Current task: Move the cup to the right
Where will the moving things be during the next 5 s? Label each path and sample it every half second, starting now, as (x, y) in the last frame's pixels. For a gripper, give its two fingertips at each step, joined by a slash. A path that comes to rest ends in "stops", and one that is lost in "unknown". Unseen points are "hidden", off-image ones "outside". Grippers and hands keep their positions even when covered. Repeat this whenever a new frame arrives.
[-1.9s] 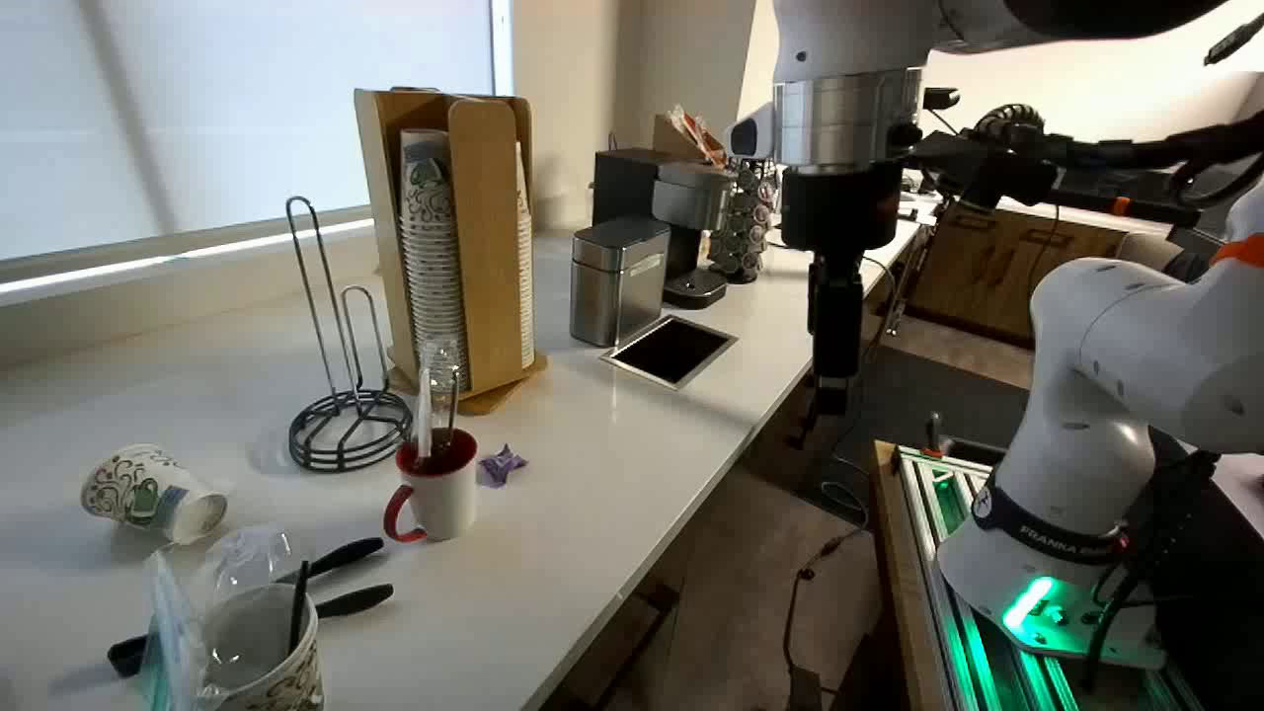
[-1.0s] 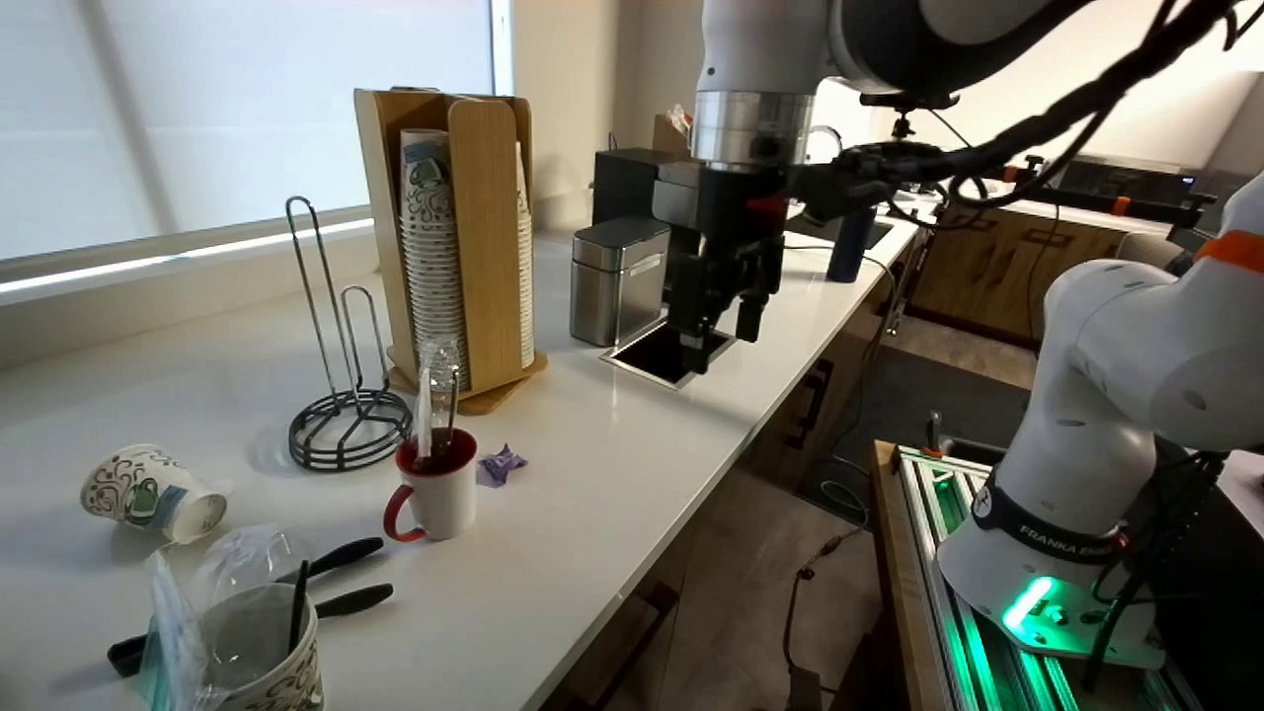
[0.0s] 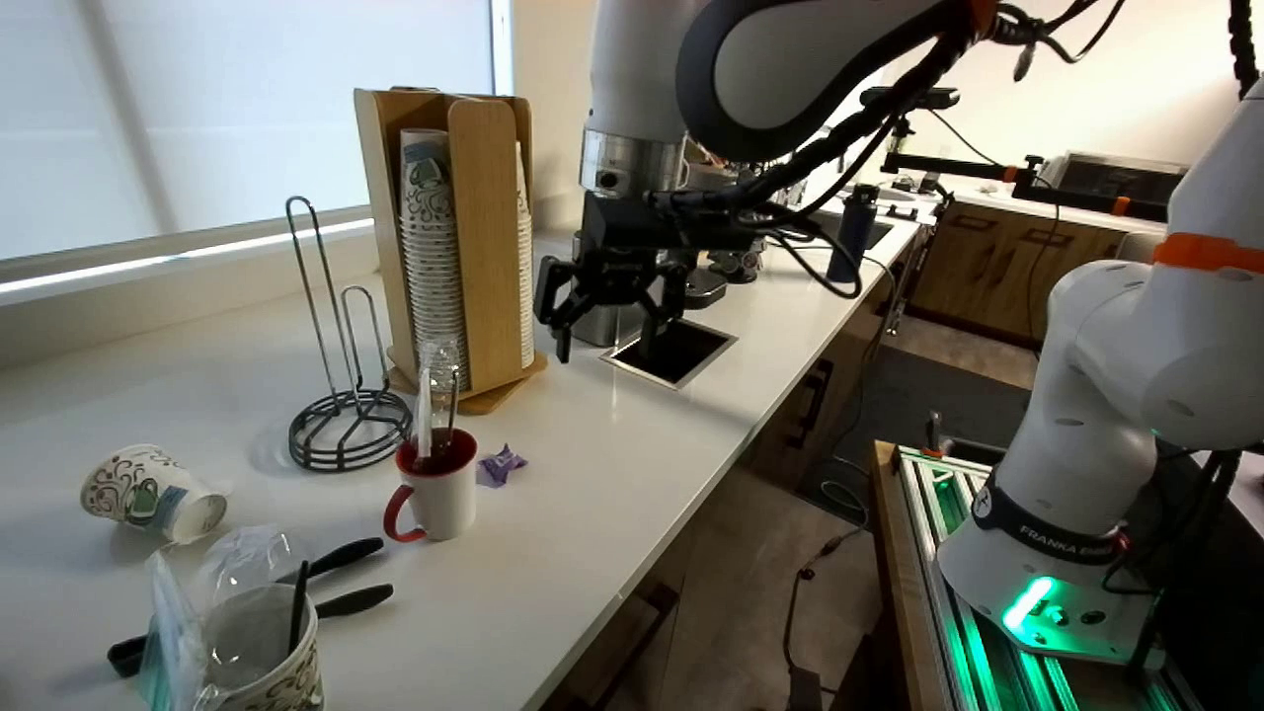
white mug with red handle: (435, 486) (435, 486) (435, 486) (431, 487) (428, 487) (425, 488) (425, 488) (425, 488) (425, 488) (432, 484) (437, 457)
gripper: (641, 353)/(566, 359) (565, 364)/(491, 360) (550, 376)/(475, 371) (504, 428)/(426, 424) (468, 461)/(388, 458) (464, 464)/(382, 460) (495, 456)/(416, 454) (508, 459)/(447, 456) (507, 459)/(454, 457) (481, 463)/(470, 462) (474, 458)/(466, 458)

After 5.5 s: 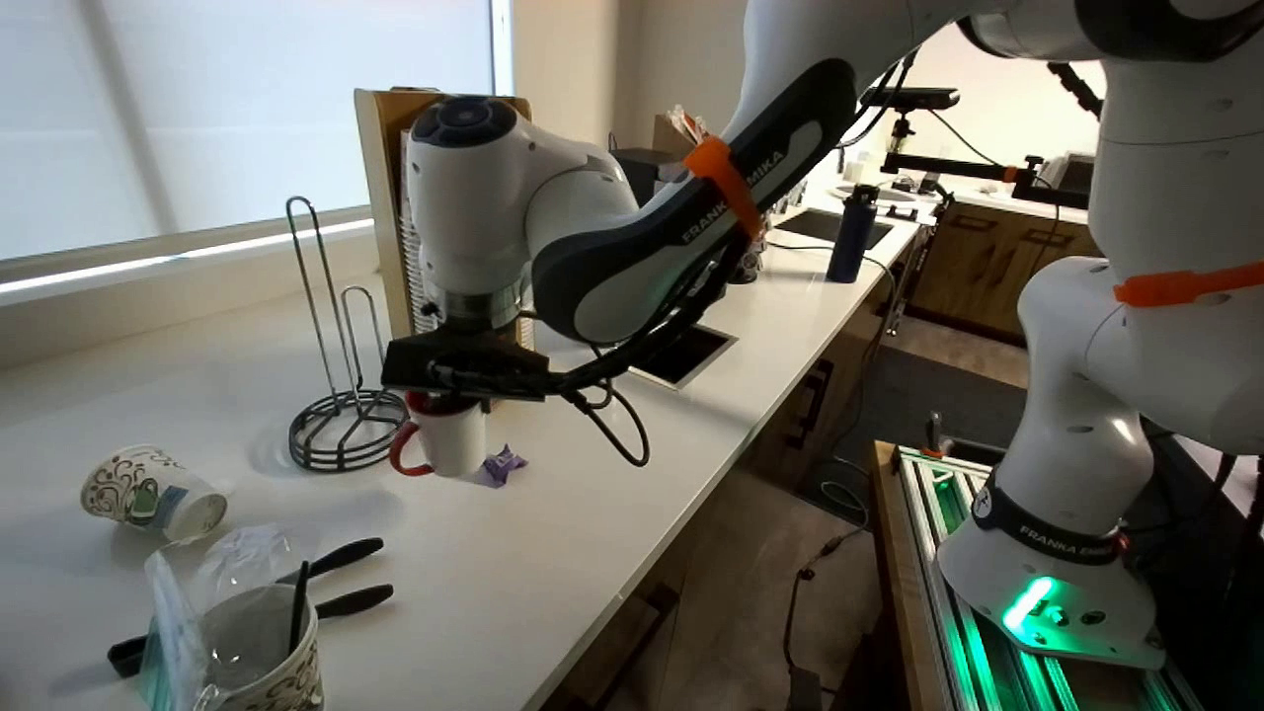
white mug with red handle: (442, 427) (495, 409) (547, 391) (593, 378) (614, 381) (623, 382) (626, 382) (633, 377) (632, 374) (625, 372) (618, 371)
gripper: (485, 405)/(477, 404) (562, 375)/(555, 374) (602, 351)/(596, 348) (628, 371)/(623, 369) (650, 372)/(644, 370) (655, 371)/(649, 369) (661, 371)/(655, 369) (670, 363)/(666, 361) (662, 366)/(657, 364) (655, 364)/(650, 362) (648, 366)/(643, 363)

